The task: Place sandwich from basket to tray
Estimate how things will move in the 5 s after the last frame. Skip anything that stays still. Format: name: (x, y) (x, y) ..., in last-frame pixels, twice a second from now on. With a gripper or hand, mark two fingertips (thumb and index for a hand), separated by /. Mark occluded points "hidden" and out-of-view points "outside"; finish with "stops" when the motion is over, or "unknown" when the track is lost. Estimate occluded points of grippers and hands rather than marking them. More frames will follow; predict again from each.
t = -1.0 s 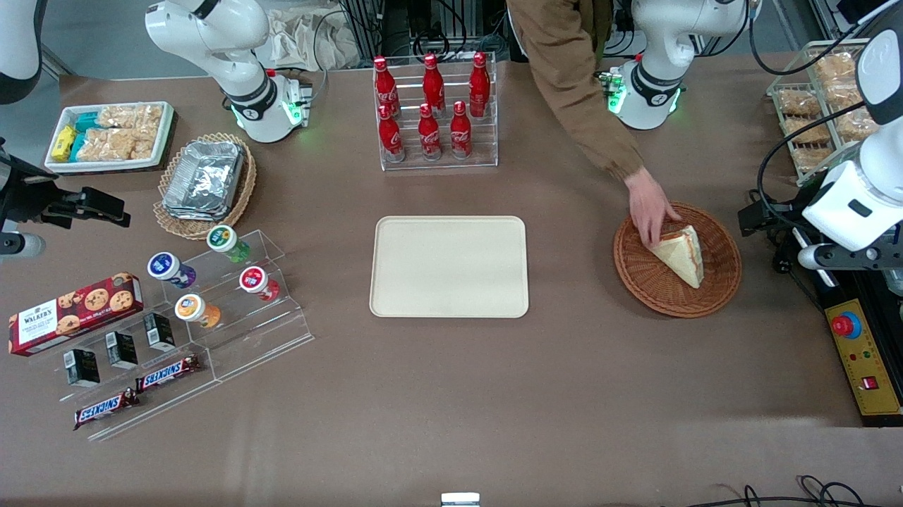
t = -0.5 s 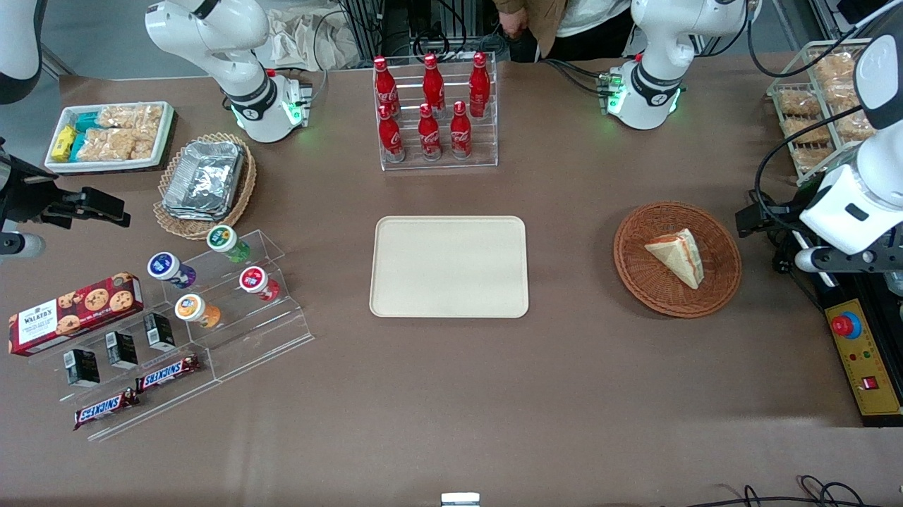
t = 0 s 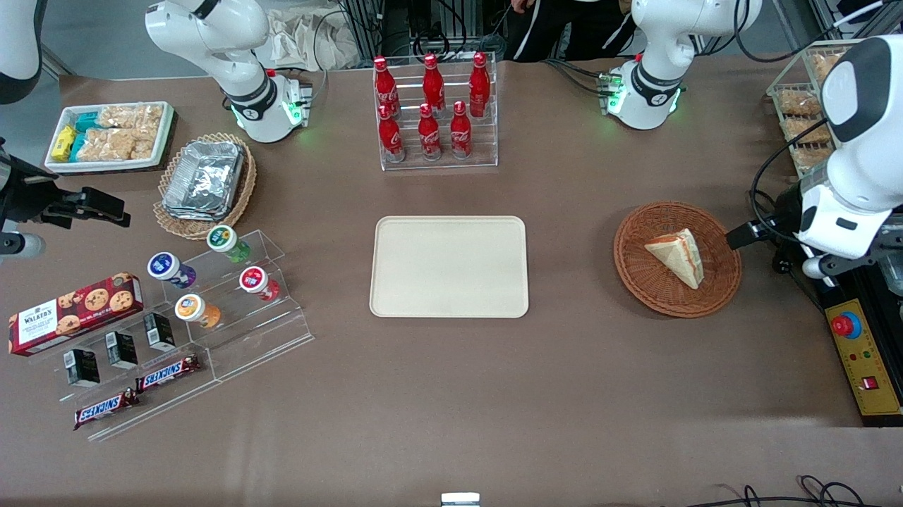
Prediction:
triangular wrapped sandwich: (679, 255) (679, 255) (679, 255) (679, 255) (679, 255) (679, 255) (698, 254) (725, 246) (647, 255) (552, 269) (515, 282)
human hand: (529, 4)/(521, 13) outside outside outside (312, 27)/(303, 37) outside (303, 17)/(301, 28) (295, 15)/(291, 26) (286, 21)/(280, 32) (312, 28)/(306, 40) (352, 36)/(346, 47)
gripper: (732, 248)/(780, 230) (710, 249)/(738, 220) (678, 262)/(699, 232) (673, 256)/(696, 228) (671, 255)/(695, 228) (670, 254)/(685, 238) (683, 247)/(693, 239) (725, 233)/(736, 228) (644, 231)/(656, 227) (544, 243)/(555, 241) (513, 265)/(523, 265)

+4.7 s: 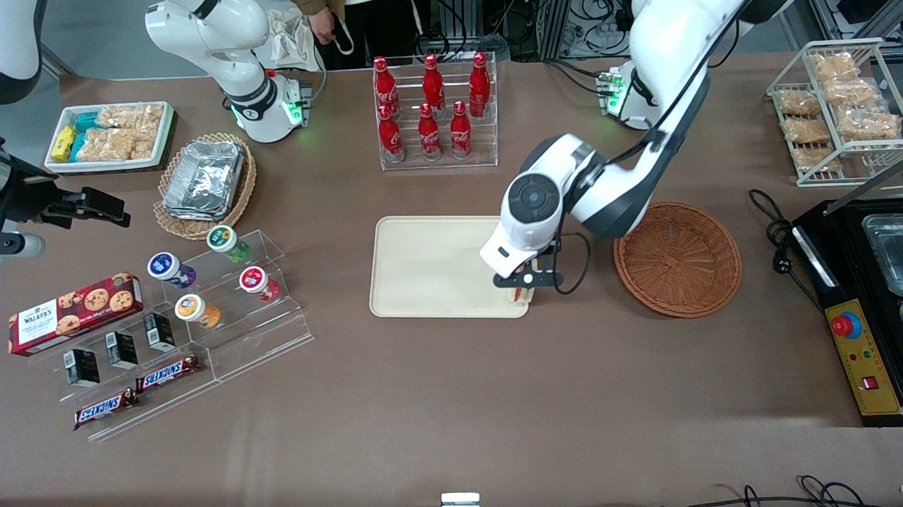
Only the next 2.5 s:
human hand: (333, 32)/(327, 44) (369, 39)/(362, 50) (404, 46)/(397, 56) (438, 51)/(430, 61) (469, 37)/(462, 48) (500, 23)/(493, 34)
gripper: (520, 256)/(531, 255) (506, 269)/(516, 268) (494, 273)/(520, 271) (497, 277)/(539, 269) (571, 266)/(620, 251) (707, 231)/(766, 229)

